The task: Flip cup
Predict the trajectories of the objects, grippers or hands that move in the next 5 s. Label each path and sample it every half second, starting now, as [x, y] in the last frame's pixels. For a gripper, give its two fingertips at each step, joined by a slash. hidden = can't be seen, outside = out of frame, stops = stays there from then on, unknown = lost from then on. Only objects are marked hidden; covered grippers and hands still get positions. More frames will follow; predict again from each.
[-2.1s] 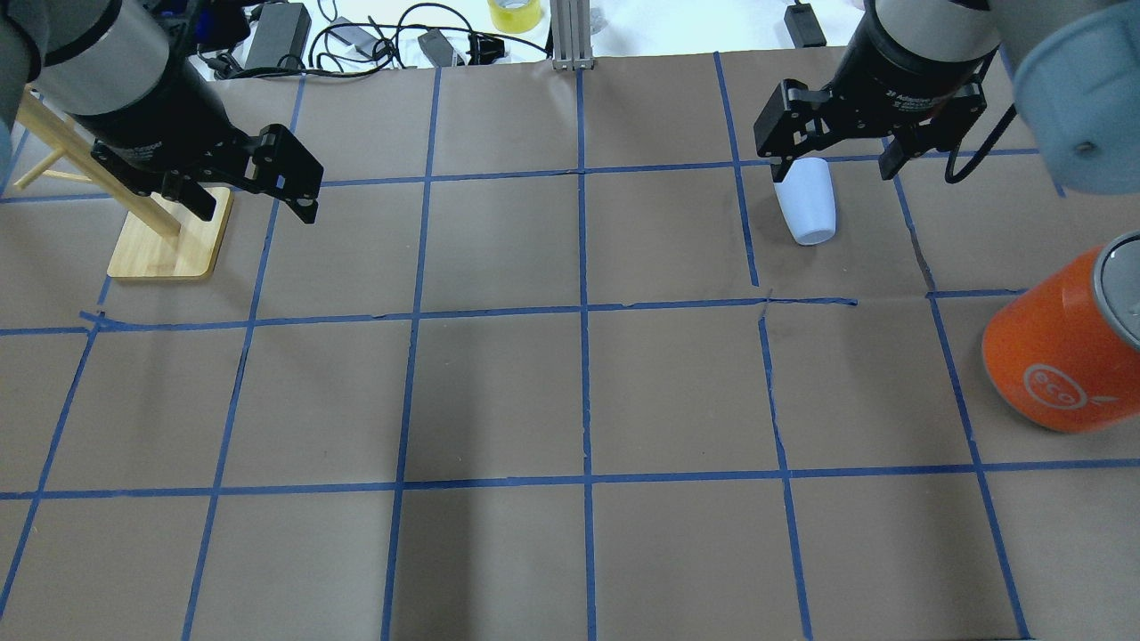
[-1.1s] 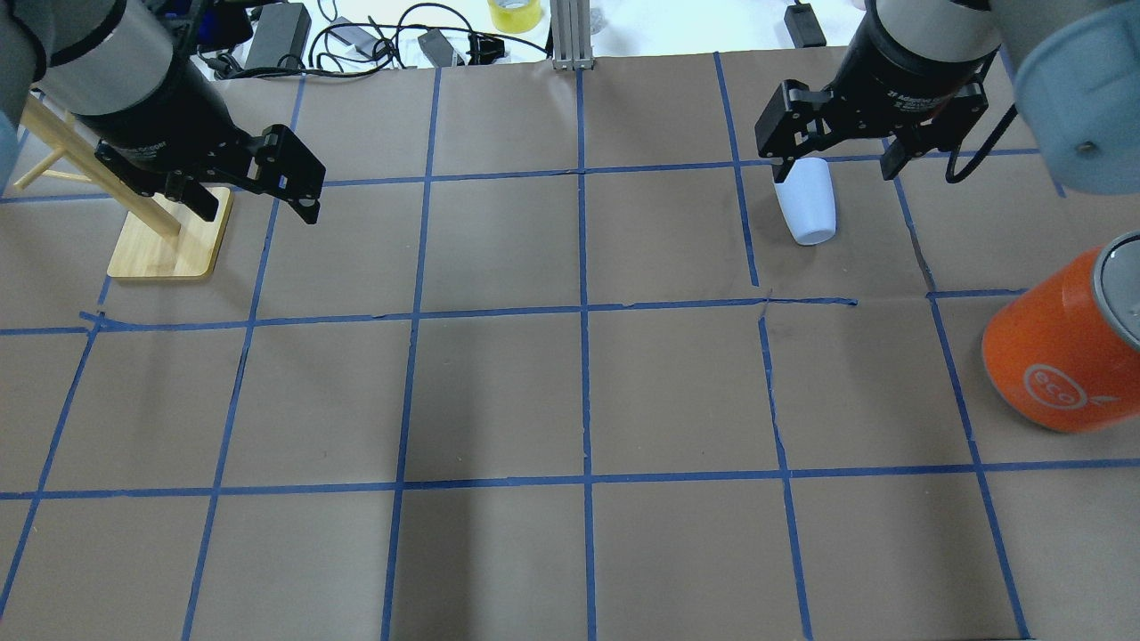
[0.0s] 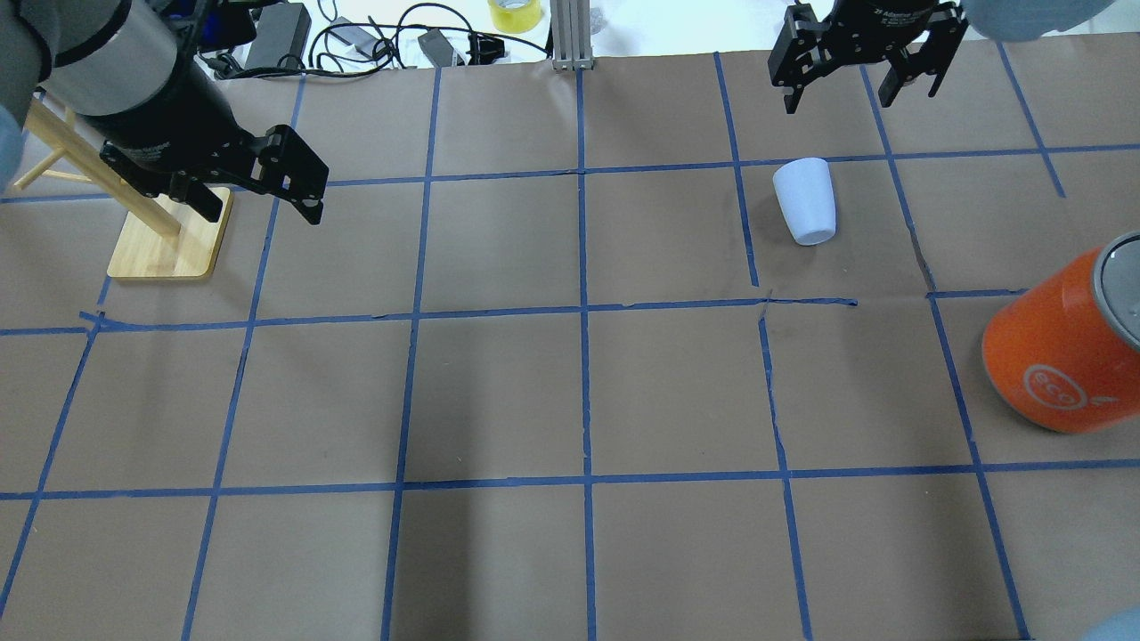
pale blue cup: [805, 199] [805, 199] [805, 199] [783, 198] [740, 197] [697, 195] [643, 208] [577, 236] [548, 260] [545, 272] [543, 271]
robot's right gripper: [795, 104]/[883, 99] [804, 128]/[872, 118] [788, 173]/[848, 162] [779, 196]/[835, 185] [776, 195]/[825, 186] [706, 180]/[749, 161] [586, 224]/[615, 184] [542, 260]/[548, 211] [539, 281]/[534, 232] [540, 293]/[534, 244] [536, 284]/[528, 226]

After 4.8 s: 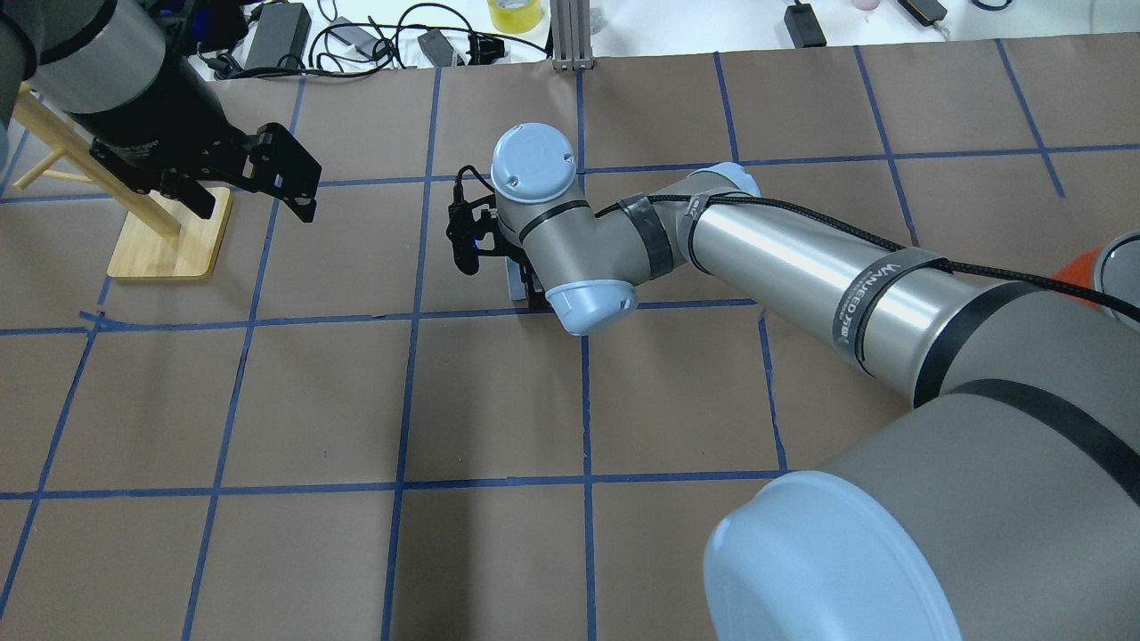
pale blue cup: [543, 271] [543, 271] [543, 271] [543, 271] [543, 271] [543, 271] [543, 271] [543, 271] [544, 268] [536, 262] [490, 246]
robot's left gripper: [216, 211]/[308, 213] [210, 209]/[304, 210] [242, 215]/[329, 208] [307, 214]/[371, 189] [389, 229]/[433, 202] [449, 248]/[480, 216] [501, 275]/[525, 239] [523, 268]/[547, 227] [540, 256]/[550, 238] [543, 232]/[544, 229] [510, 216]/[512, 213]
robot's right gripper: [538, 292]/[530, 235] [543, 265]/[536, 203] [623, 228]/[625, 157] [749, 206]/[784, 136] [770, 181]/[849, 138] [771, 186]/[871, 181] [773, 194]/[874, 193] stops

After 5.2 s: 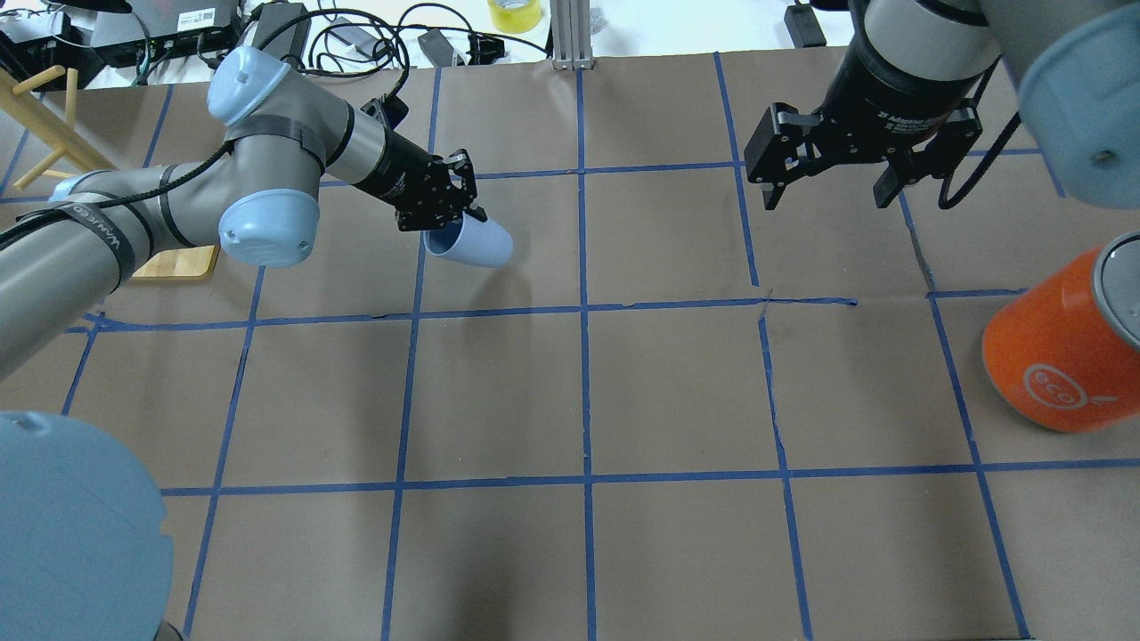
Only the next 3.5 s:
pale blue cup: [468, 239] [355, 230] [312, 194] [322, 193] stops
robot's left gripper: [478, 220]/[481, 217] [368, 218]/[372, 217] [335, 189]/[338, 189] [345, 192]/[349, 192] [349, 203]/[353, 204] [322, 191]/[369, 199] [313, 179]/[367, 186] [297, 161]/[366, 167]

